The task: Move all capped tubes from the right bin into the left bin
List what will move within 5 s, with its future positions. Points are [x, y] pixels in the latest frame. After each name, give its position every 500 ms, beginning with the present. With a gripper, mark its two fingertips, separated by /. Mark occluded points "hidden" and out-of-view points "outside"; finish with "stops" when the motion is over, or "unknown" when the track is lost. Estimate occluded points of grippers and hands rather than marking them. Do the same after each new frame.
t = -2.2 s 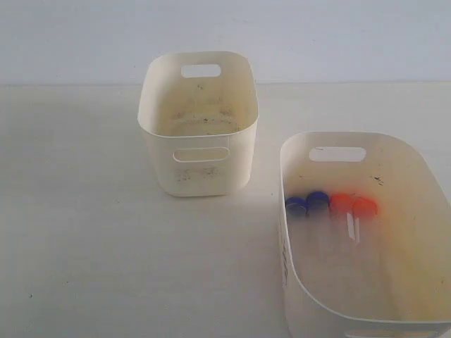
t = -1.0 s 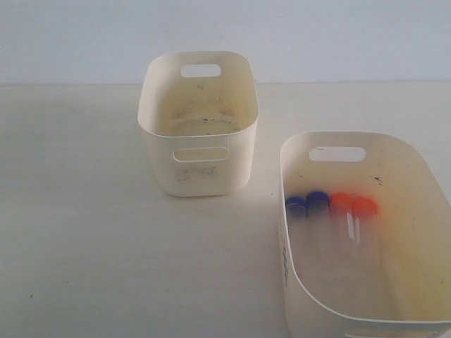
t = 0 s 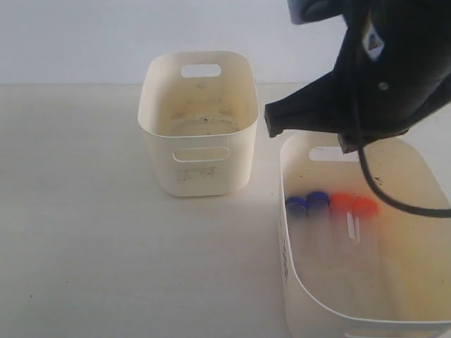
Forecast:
robot's right gripper: [344, 143]/[345, 143] [375, 214]/[376, 214] [356, 207]/[385, 207] [346, 213]/[396, 214] [331, 213]/[399, 212] [317, 208]/[382, 209] [319, 229]/[382, 227] [331, 239]/[373, 235] [336, 233]/[364, 231] [332, 230]/[360, 229] [328, 229]/[360, 228]

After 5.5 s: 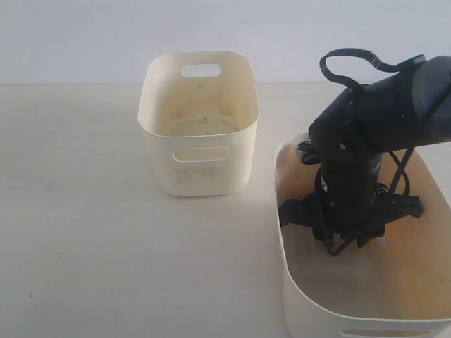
clear tube with orange cap: [345, 230] [345, 230] [346, 228] [351, 214] [338, 173] [296, 90] [243, 63] [203, 130] [200, 164] [192, 164] [185, 165]
clear tube with orange cap: [367, 234] [371, 236] [375, 237] [378, 238] stops
robot's right gripper: [329, 243]/[360, 242] [330, 249]/[361, 247] [339, 251]/[364, 249] [338, 238]/[364, 236] [348, 193]/[376, 192] [298, 87]/[325, 90] [189, 57]/[214, 62] [179, 88]/[218, 92] [264, 78]/[265, 78] [322, 168]/[323, 168] [350, 194]/[351, 194]

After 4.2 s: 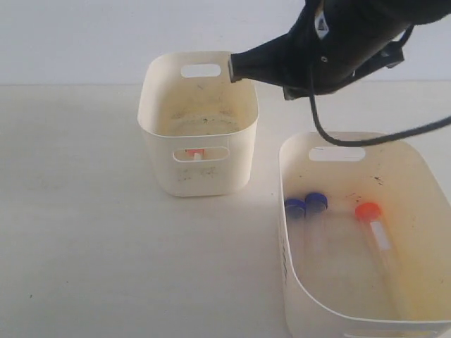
clear tube with orange cap: [197, 164] [190, 165] [182, 165] stops
clear tube with blue cap: [318, 230] [318, 230] [318, 230] [318, 230] [318, 230] [318, 230] [318, 230] [318, 230] [318, 230] [325, 230] [341, 217]
robot's right gripper: [290, 93]/[290, 93] [337, 186]/[338, 186] [351, 204]/[351, 204] [343, 231]/[344, 231] [339, 237]/[345, 237] [323, 241]/[356, 240] [312, 229]/[344, 230] [305, 227]/[346, 229] [305, 228]/[345, 232] [306, 238]/[345, 241] [329, 242]/[353, 242]

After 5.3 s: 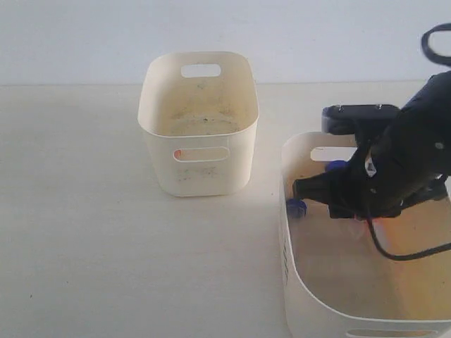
clear tube with blue cap: [347, 198] [309, 51] [209, 81] [203, 143] [197, 162] [194, 163] [190, 163] stops
robot's right gripper: [336, 205]/[362, 205] [283, 59]/[309, 65] [190, 97]/[213, 99] [178, 103]/[220, 108] [266, 56]/[267, 56] [345, 169]/[346, 169] [353, 195]/[354, 195] [346, 220]/[347, 220] [325, 236]/[354, 236] [338, 235]/[388, 229] [343, 234]/[384, 229]

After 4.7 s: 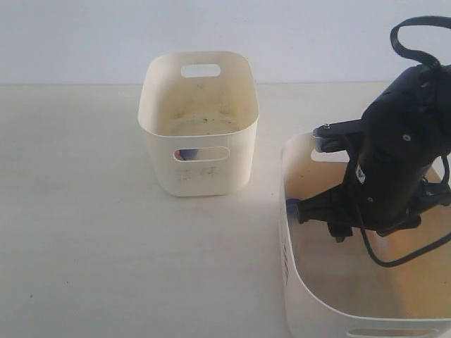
clear tube with orange cap: [380, 239] [380, 239] [380, 239] [380, 239] [380, 239] [380, 239] [380, 239] [380, 239] [371, 239] [362, 238] [357, 238]
robot's right gripper: [341, 234]/[385, 229] [343, 234]/[385, 229] [337, 247]/[391, 239] [345, 243]/[399, 234] [345, 242]/[399, 234] [340, 242]/[402, 233] [340, 242]/[402, 233] [340, 257]/[400, 246] [326, 250]/[386, 237] [336, 257]/[383, 245] [346, 255]/[371, 249]

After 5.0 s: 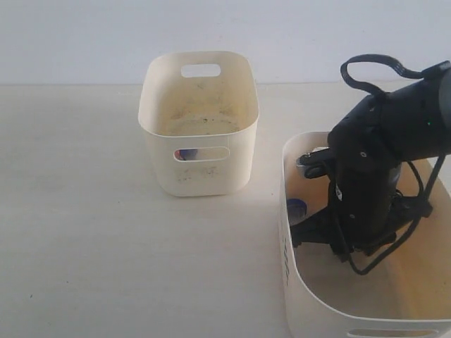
clear tube with orange cap: [357, 238] [315, 138] [273, 39] [226, 107] [219, 140] [228, 144] stops
robot's right gripper: [346, 255]/[371, 249] [335, 169]/[362, 166] [254, 37]/[280, 45] [197, 72]/[221, 77] [191, 79]/[228, 87] [261, 86]/[261, 86] [331, 167]/[332, 167] [336, 223]/[337, 223] [333, 243]/[334, 243] [333, 238]/[333, 238] [333, 236]/[334, 236]

